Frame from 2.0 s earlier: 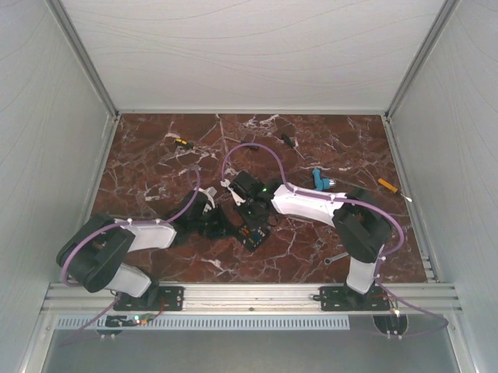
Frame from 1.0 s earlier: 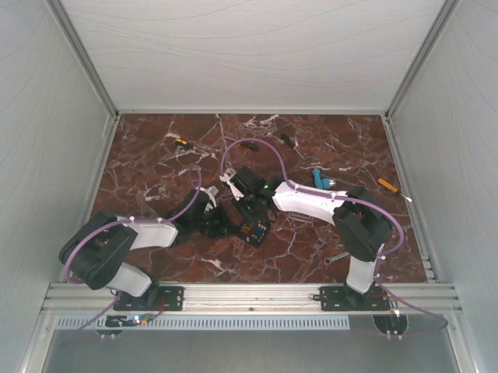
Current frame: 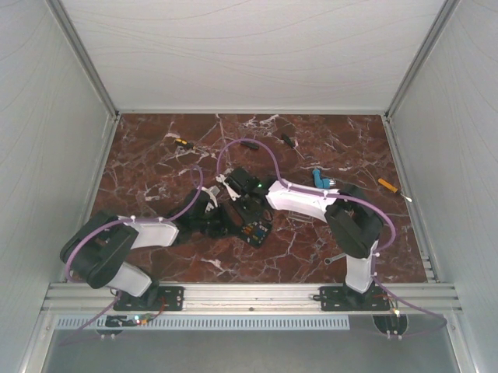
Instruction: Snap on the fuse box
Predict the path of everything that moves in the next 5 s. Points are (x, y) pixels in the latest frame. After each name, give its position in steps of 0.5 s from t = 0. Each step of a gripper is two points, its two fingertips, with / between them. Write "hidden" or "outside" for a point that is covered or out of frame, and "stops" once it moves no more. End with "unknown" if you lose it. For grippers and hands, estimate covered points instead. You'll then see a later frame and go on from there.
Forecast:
black fuse box: (255, 232) (255, 232) (255, 231) (254, 231) (254, 231) (254, 230) (254, 230) (249, 229) (246, 227) stops
left gripper: (241, 229)/(239, 232) (241, 229)/(239, 232) (241, 229)/(239, 232) (241, 229)/(239, 232) (241, 229)/(239, 232) (241, 229)/(239, 232) (240, 227)/(237, 231) (238, 224)/(235, 230) (236, 221)/(232, 228) (237, 219)/(225, 227) (237, 219)/(219, 227)
right gripper: (251, 223)/(254, 221) (252, 224)/(255, 222) (253, 224)/(257, 223) (254, 225)/(258, 223) (252, 223)/(255, 221) (253, 225)/(257, 223) (266, 224)/(269, 223) (256, 224)/(260, 226) (256, 216)/(261, 219) (295, 200)/(302, 205) (313, 202)/(319, 208)

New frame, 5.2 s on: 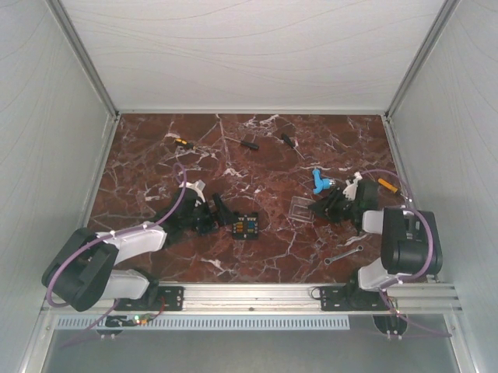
clear plastic cover: (302, 209) (278, 210) (255, 213) (250, 212) (249, 211) (246, 213) (244, 216) (242, 220) stops
right gripper: (308, 207)/(314, 211) (287, 207)/(291, 210) (267, 208)/(272, 212) (265, 209)/(273, 214) (259, 206)/(267, 211) (255, 207)/(262, 211) (253, 211)/(260, 215) (251, 215)/(258, 218) (253, 216)/(260, 220) (257, 215)/(265, 220) (258, 215)/(266, 223)

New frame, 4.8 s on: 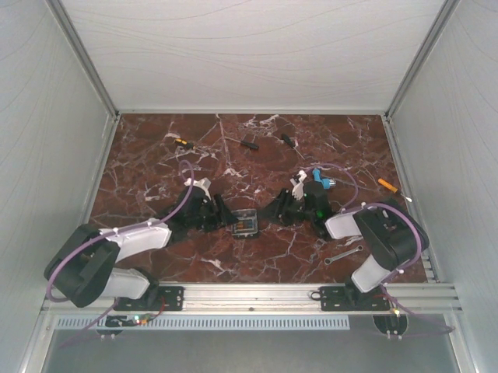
left gripper: (238, 221)/(224, 226) (243, 222)/(229, 226) (242, 222)/(229, 226) (239, 222)/(227, 226) (237, 224)/(226, 228) (235, 225)/(226, 229) (242, 232)/(234, 236) (238, 224)/(226, 229) (236, 216)/(221, 221) (243, 219)/(227, 226) (242, 219)/(228, 227)
right gripper: (261, 214)/(269, 221) (255, 217)/(262, 225) (253, 218)/(260, 226) (251, 220)/(258, 228) (251, 221)/(258, 227) (250, 221)/(257, 227) (246, 208)/(253, 213) (255, 211)/(263, 216) (260, 217)/(269, 224) (247, 211)/(256, 218) (246, 207)/(256, 212)

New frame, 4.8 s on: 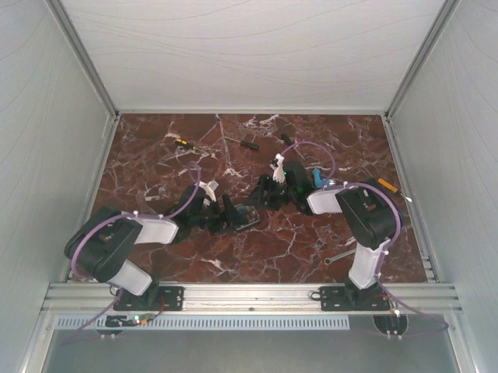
left gripper: (244, 221)/(231, 229) (238, 216)/(223, 223) (237, 214)/(221, 218) (243, 214)/(230, 217) (245, 217)/(234, 219) (246, 221)/(235, 223) (244, 221)/(235, 223) (243, 221)/(234, 223) (244, 215)/(235, 217) (246, 206)/(237, 208) (242, 207)/(234, 210)
right gripper: (244, 203)/(254, 208) (251, 213)/(260, 219) (254, 220)/(264, 226) (252, 219)/(261, 227) (254, 220)/(262, 227) (257, 224)/(265, 228) (258, 225)/(265, 229) (260, 223)/(267, 227) (261, 219)/(268, 223) (261, 216)/(268, 220) (259, 214)/(265, 219)

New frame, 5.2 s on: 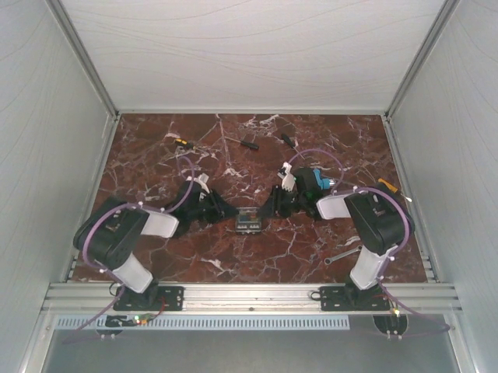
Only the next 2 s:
left gripper: (239, 211)/(231, 215) (217, 198)/(206, 208) (180, 190)/(164, 202) (175, 195)/(155, 202) (176, 197)/(153, 200)
right gripper: (257, 213)/(263, 217) (288, 191)/(296, 198) (317, 190)/(332, 197) (322, 191)/(338, 198) (324, 191)/(339, 197)

